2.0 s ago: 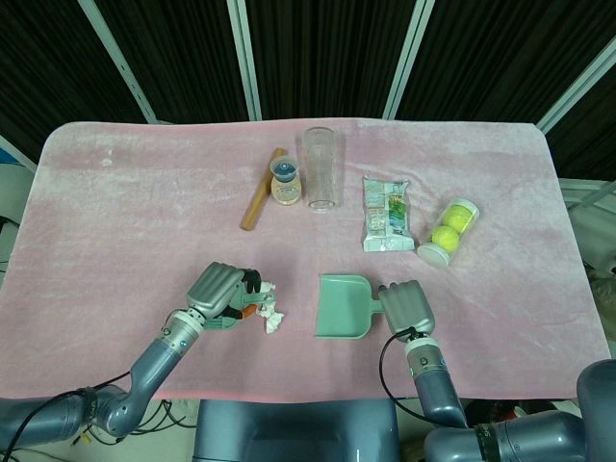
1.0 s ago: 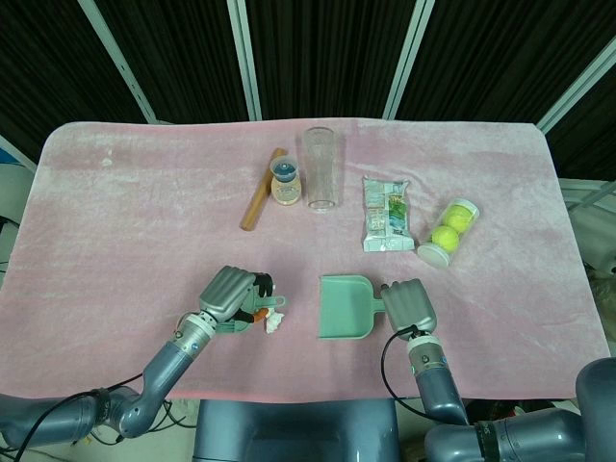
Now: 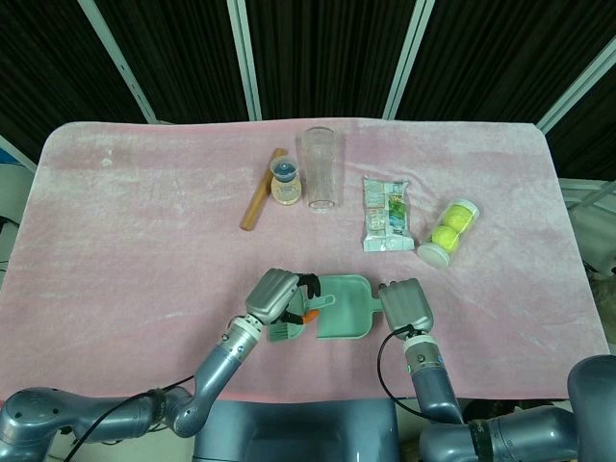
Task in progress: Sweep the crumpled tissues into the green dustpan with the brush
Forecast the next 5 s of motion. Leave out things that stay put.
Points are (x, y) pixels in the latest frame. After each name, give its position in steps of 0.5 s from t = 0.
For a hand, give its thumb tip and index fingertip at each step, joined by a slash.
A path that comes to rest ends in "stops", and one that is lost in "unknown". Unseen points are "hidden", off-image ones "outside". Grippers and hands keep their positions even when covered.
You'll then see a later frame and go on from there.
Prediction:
green hand brush: (292, 312) (319, 300) (312, 290) (293, 292) (302, 295) (337, 297) (346, 292) (324, 288) (313, 294) (310, 305) (308, 317)
green dustpan: (352, 306) (350, 302) (348, 300) (347, 300) (344, 300) (344, 299) (347, 296) (350, 295) (365, 295) (372, 302) (372, 304)
crumpled white tissue: hidden hidden (303, 317) (305, 333) stops
crumpled white tissue: hidden hidden hidden (303, 305) hidden hidden hidden (339, 306) (344, 309) (348, 316) (347, 319)
left robot hand: (318, 312)/(318, 295) (342, 300)/(343, 284) (335, 288)/(336, 271) (318, 291)/(318, 275) (326, 294)/(326, 279) (363, 297)/(363, 282) (372, 291)/(372, 275) (346, 286)/(346, 269) (336, 292)/(337, 276) (334, 303)/(335, 287) (332, 315)/(332, 298)
right robot hand: (387, 303)/(381, 289) (385, 299)/(380, 285) (383, 297)/(379, 283) (382, 298)/(377, 284) (379, 298)/(374, 284) (378, 298)/(374, 283) (383, 295)/(378, 281) (385, 294)/(380, 278) (398, 292)/(393, 277) (404, 298)/(399, 283) (404, 299)/(399, 284)

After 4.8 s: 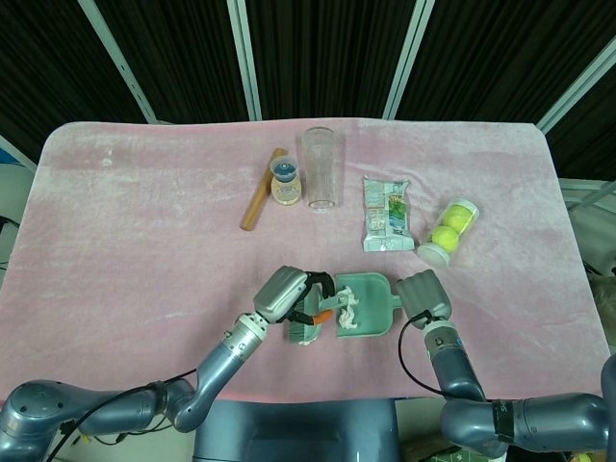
green hand brush: (308, 314) (308, 322) (320, 322) (342, 303) (351, 279) (327, 300) (322, 306) (341, 309) (356, 302) (337, 285) (301, 269)
green dustpan: (372, 304) (372, 304) (371, 304) (371, 301) (371, 300) (369, 300) (367, 302) (367, 302) (368, 300) (365, 301) (359, 304)
crumpled white tissue: (307, 336) hidden hidden hidden (324, 299) hidden hidden hidden hidden hidden (335, 296)
left robot hand: (332, 312)/(333, 295) (331, 319)/(331, 302) (346, 317)/(345, 300) (366, 298)/(363, 282) (372, 273)/(369, 257) (348, 296)/(347, 280) (345, 301)/(345, 286) (365, 306)/(365, 291) (380, 300)/(379, 284) (359, 282)/(359, 267) (324, 266)/(324, 251)

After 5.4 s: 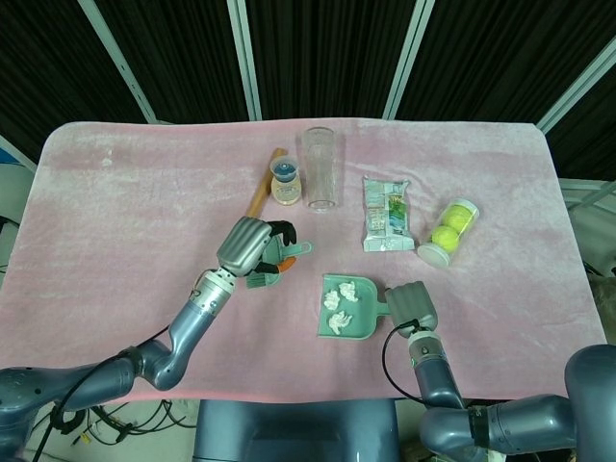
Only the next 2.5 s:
green hand brush: (270, 261) (256, 253) (228, 256) (211, 261) (218, 262) (218, 262)
left robot hand: (295, 258)/(295, 243) (280, 250)/(280, 235) (254, 259)/(255, 244) (223, 273)/(232, 246) (205, 282)/(222, 236) (162, 328)/(179, 267)
right robot hand: (391, 308)/(388, 292) (393, 307)/(388, 285) (397, 305)/(389, 276) (404, 304)/(395, 270) (418, 303)/(405, 261) (456, 339)/(445, 281)

